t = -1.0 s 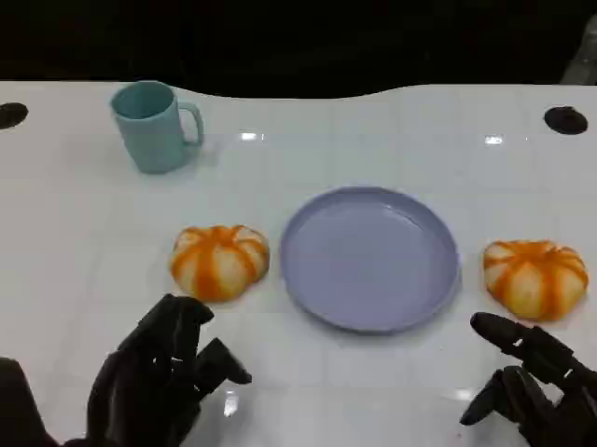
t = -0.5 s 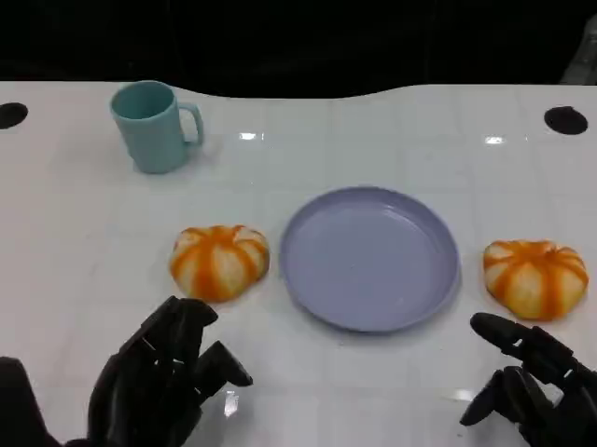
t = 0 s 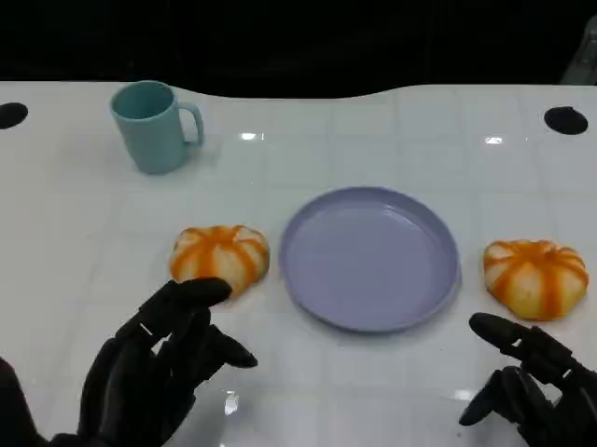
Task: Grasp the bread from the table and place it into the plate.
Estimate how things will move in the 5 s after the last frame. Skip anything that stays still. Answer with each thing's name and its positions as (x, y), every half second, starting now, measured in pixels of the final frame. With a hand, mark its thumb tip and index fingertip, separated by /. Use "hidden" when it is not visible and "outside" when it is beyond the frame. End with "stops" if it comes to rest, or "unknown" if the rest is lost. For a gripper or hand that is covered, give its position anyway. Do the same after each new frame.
orange striped bread bun: (219, 263) (219, 263) (219, 263) (221, 261) (223, 259) (220, 249) (221, 192) (303, 193) (352, 212) (357, 237) (351, 253)
left robot hand: (257, 363)/(230, 289) (238, 353)/(247, 245) (229, 336)/(256, 227) (227, 318)/(256, 223) (228, 299)/(251, 224) (228, 277)/(238, 224) (236, 221)/(227, 175) (305, 227)/(312, 176) (345, 246)/(364, 194) (351, 267)/(372, 221) (348, 243)/(381, 183)
right robot hand: (460, 423)/(469, 320) (456, 420)/(465, 318) (455, 420)/(464, 318) (455, 421)/(464, 319) (456, 421)/(465, 320) (457, 422)/(465, 320) (457, 424)/(465, 322) (461, 425)/(468, 322) (466, 431)/(474, 329) stops

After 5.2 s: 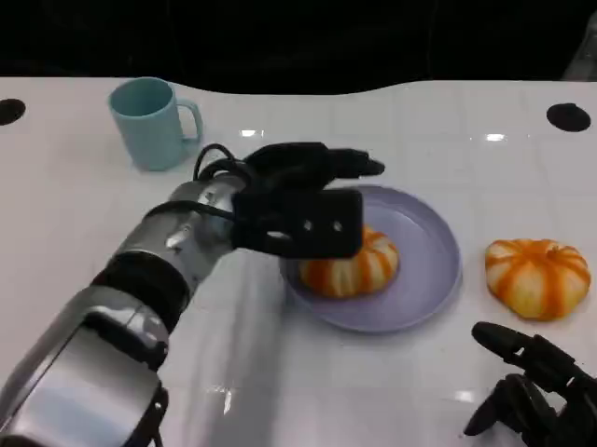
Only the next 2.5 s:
left robot hand: (347, 234)/(384, 169) (349, 217)/(365, 149) (304, 263)/(297, 197) (265, 339)/(230, 273) (254, 359)/(217, 295) (247, 372)/(209, 308)

